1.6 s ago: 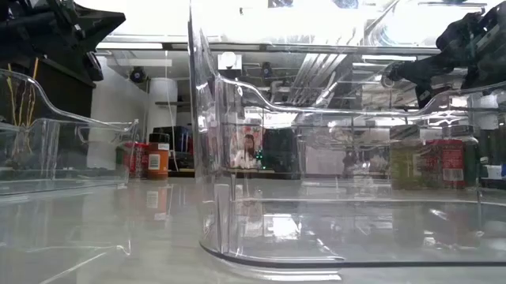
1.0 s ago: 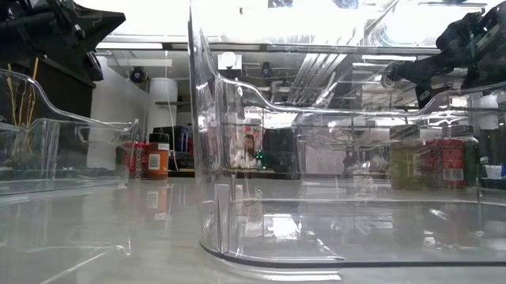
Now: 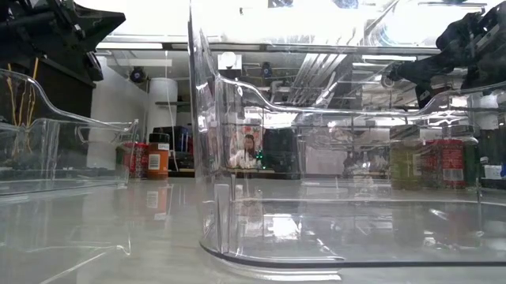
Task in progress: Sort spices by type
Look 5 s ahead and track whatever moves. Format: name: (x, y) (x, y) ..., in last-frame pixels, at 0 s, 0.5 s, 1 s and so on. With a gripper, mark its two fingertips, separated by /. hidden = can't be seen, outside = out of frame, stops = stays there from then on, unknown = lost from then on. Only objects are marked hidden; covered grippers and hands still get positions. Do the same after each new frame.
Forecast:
orange spice jar with black lid: (158, 156) (158, 156) (158, 156) (158, 156) (158, 156) (158, 156) (158, 156) (158, 156) (159, 102) (155, 54) (77, 99)
robot's left gripper: (126, 17)/(126, 17) (126, 17)/(126, 17) (140, 31)/(140, 31) (167, 65)/(169, 63) (154, 120)/(162, 114) (161, 131)/(167, 130) (155, 142)/(158, 142) (156, 144)/(159, 144) (164, 127)/(166, 126) (140, 38)/(140, 26) (73, 78)/(75, 72)

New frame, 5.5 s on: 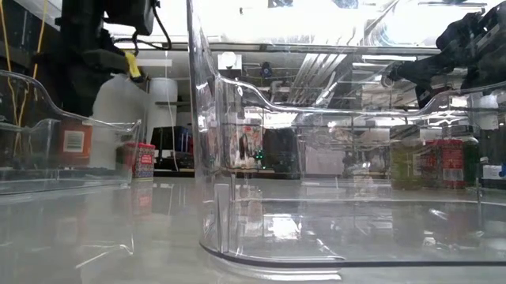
orange spice jar with black lid: (74, 139) (69, 147) stops
robot's left gripper: (69, 113)/(81, 115) (61, 118)/(79, 122) (56, 110)/(77, 113) (193, 44)/(203, 19) outside outside outside outside outside stops
robot's right gripper: (398, 73)/(397, 73) (398, 73)/(397, 73) (397, 73)/(397, 73) (397, 73)/(397, 73) (386, 66)/(386, 66) outside outside (362, 65)/(367, 68) (394, 118)/(420, 121) (386, 136)/(414, 139) (389, 140)/(407, 140)

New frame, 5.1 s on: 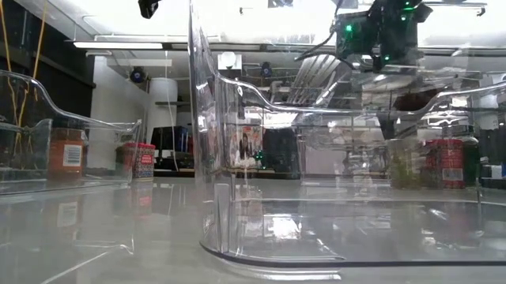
green herb jar with black lid: (404, 157) (387, 121) (379, 122) (381, 152) (383, 159) (383, 159) (383, 159) (383, 159) (381, 159) (376, 159) (375, 159)
robot's left gripper: outside outside outside outside outside outside outside outside outside (187, 0)/outside (186, 3)/outside
robot's right gripper: (389, 138)/(404, 138) (358, 78)/(369, 80) (375, 118)/(380, 116) (367, 144)/(369, 142) (370, 145)/(372, 141) (348, 122)/(354, 122) (315, 135)/(316, 135) (306, 137)/(306, 137) (305, 136)/(305, 136) (302, 132)/(302, 132) (327, 83)/(330, 86)

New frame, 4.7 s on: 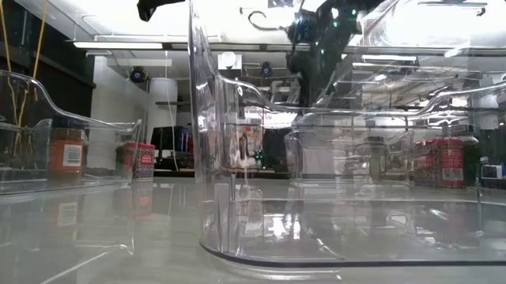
green herb jar with black lid: (375, 159) (375, 159) (375, 159) (375, 159) (375, 159) (375, 159) (375, 159) (376, 153) (379, 150) (380, 154) (382, 157)
robot's right gripper: (299, 111)/(299, 111) (377, 65)/(385, 75) outside outside outside outside (394, 46)/(399, 55) (367, 106)/(376, 106) (368, 132)/(376, 130) (365, 133)/(377, 131) (354, 127)/(365, 125)

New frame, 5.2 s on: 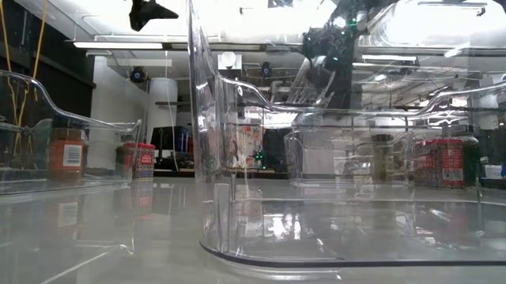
orange spice jar with black lid: (68, 149) (68, 149) (68, 149) (68, 149) (72, 139) (143, 103) (246, 72) (301, 110) (300, 139) (296, 145) (291, 151)
clear plastic bin: (349, 157) (349, 157) (349, 157) (349, 157) (349, 157) (349, 157) (349, 157) (349, 157) (348, 157) (343, 157) (337, 157)
robot's left gripper: (179, 18)/outside (132, 57)/(141, 37) (52, 104)/(72, 101) (56, 127)/(77, 126) (63, 132)/(76, 131) (137, 47)/(145, 34) (235, 65)/(241, 53) (295, 101)/(302, 95) (292, 125)/(301, 125) (290, 128)/(298, 127) (284, 132)/(292, 131)
robot's right gripper: (320, 115)/(332, 120) (280, 94)/(290, 104) (281, 94)/(291, 104) (281, 95)/(291, 104) (281, 94)/(290, 104) (269, 55)/(277, 71) outside/(307, 7) outside/(318, 9) outside/(316, 6) outside/(317, 6) (328, 25)/(342, 36)

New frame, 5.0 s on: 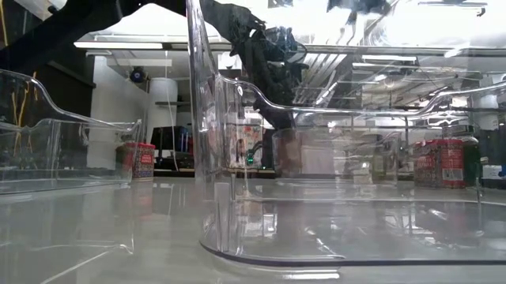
orange spice jar with black lid: (291, 151) (301, 157) (302, 157) (302, 157) (314, 157) (325, 157) (331, 157) (338, 156) (343, 155) (345, 158) (347, 161)
robot's left gripper: (284, 132)/(292, 131) (279, 129)/(285, 128) (239, 70)/(242, 69) (222, 30)/(222, 30) (209, 38)/(209, 38) (209, 38)/(209, 38) (199, 44)/(199, 44) (197, 47)/(197, 47) (196, 48)/(196, 48) (192, 53)/(192, 53) (191, 55)/(191, 55)
robot's right gripper: (328, 25)/(342, 36) (316, 92)/(332, 101) (293, 111)/(297, 113) (288, 132)/(288, 132) (294, 141)/(294, 141) (315, 138)/(315, 138) (304, 123)/(304, 123) (323, 147)/(323, 147) (327, 147)/(327, 147) (348, 147)/(348, 147) (345, 160)/(345, 160)

